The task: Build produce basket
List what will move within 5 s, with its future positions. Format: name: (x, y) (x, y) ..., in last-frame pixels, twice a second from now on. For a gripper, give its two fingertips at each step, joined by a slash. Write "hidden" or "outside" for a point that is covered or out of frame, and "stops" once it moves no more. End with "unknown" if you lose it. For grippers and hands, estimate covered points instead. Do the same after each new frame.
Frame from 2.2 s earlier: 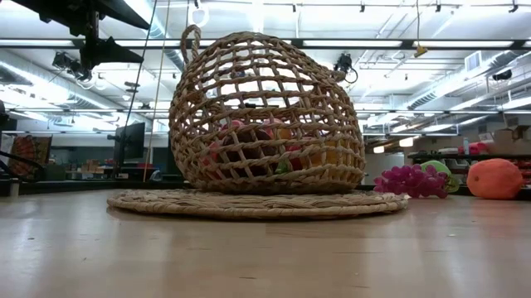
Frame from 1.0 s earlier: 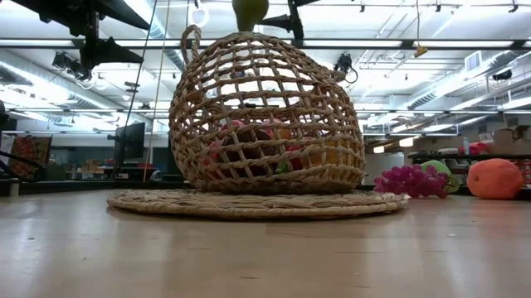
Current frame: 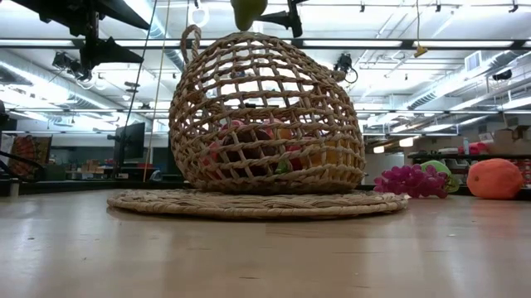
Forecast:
green pear: (248, 7) (250, 12) (246, 3) (252, 12) (258, 20) (261, 31) (253, 54) (246, 77) (242, 100) (242, 125) (242, 125)
robot's right gripper: outside/(253, 18) outside/(255, 25) outside/(250, 9) (248, 12)/outside (248, 10)/(256, 2) (254, 21)/(274, 45) (251, 34)/(271, 63) (226, 65)/(250, 86) (238, 96)/(255, 109) (261, 75)/(275, 90) (310, 56)/(327, 63)

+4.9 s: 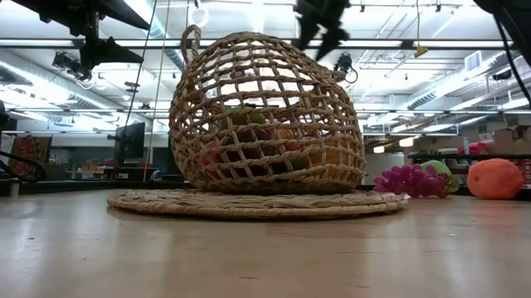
round bright green fruit: (434, 177) (434, 177) (434, 177) (434, 177) (434, 177) (402, 175) hidden hidden hidden hidden hidden
robot's right gripper: (296, 53)/(313, 61) (342, 68)/(362, 71) (366, 98)/(390, 101) (396, 148)/(425, 146) (410, 168)/(435, 159) (395, 167)/(421, 165) (350, 140)/(375, 148) (314, 151)/(334, 160) (321, 181)/(339, 186) (328, 154)/(346, 161) (334, 57)/(350, 75)

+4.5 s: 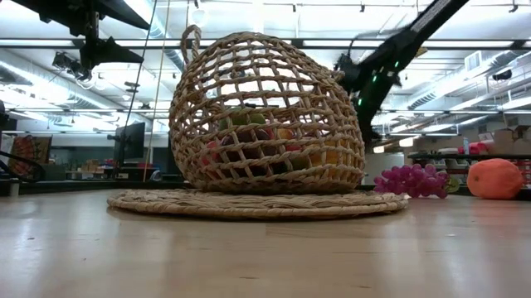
round bright green fruit: hidden hidden hidden hidden hidden (254, 12) (243, 60) (256, 80) (272, 91) (287, 103) (283, 127)
robot's right gripper: (328, 154)/(346, 161) (334, 57)/(350, 75) outside outside outside (238, 12)/(244, 3) (227, 51)/(233, 60) (239, 73)/(249, 82) (249, 47)/(259, 62) (280, 66)/(290, 89) (322, 16)/(325, 45)

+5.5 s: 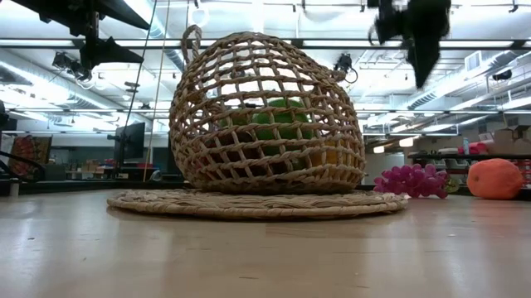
orange: (495, 179) (495, 179) (495, 179) (481, 178) (460, 176) (441, 182) (441, 182) (449, 183) (442, 170) hidden hidden
robot's right gripper: (419, 71)/(417, 87) (447, 138)/(477, 136) (449, 151)/(492, 145) (453, 173)/(494, 169) (416, 154)/(449, 160) (416, 132)/(408, 139) (426, 152)/(413, 152) (447, 193)/(430, 186) (447, 192)/(432, 186) (379, 106)/(375, 119) outside/(321, 2)

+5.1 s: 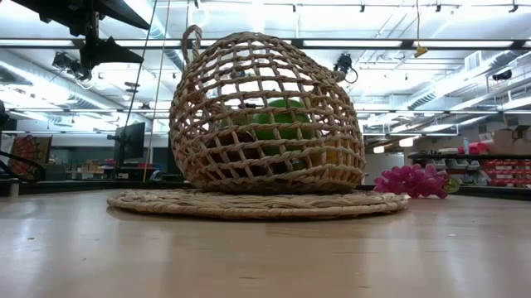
green pear: (236, 127) (236, 127) (236, 127) (236, 127) (236, 127) (238, 127) (245, 129) stops
orange: hidden hidden hidden (286, 2) (262, 36) (258, 101) (261, 120) hidden hidden hidden hidden
robot's right gripper: outside outside outside outside (244, 32)/(257, 32) (253, 115)/(257, 110) (258, 87)/(266, 92) (307, 48)/(319, 58) (363, 75)/(379, 81) (376, 129)/(392, 136) (381, 168)/(392, 169)

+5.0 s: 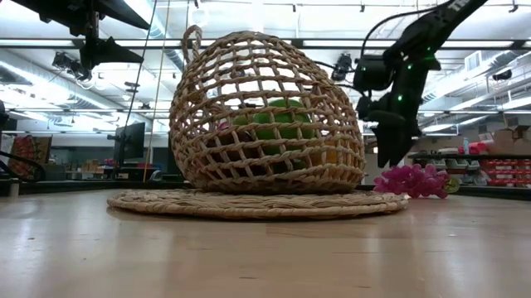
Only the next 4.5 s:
purple grape bunch: (413, 181) (415, 181) (416, 182) (417, 144) (407, 99) hidden hidden hidden hidden (248, 58)
robot's right gripper: (381, 166)/(392, 167) (395, 195)/(404, 192) (398, 194)/(406, 193) (404, 162)/(410, 166) (369, 65)/(375, 79) outside outside outside outside (231, 75)/(230, 68)

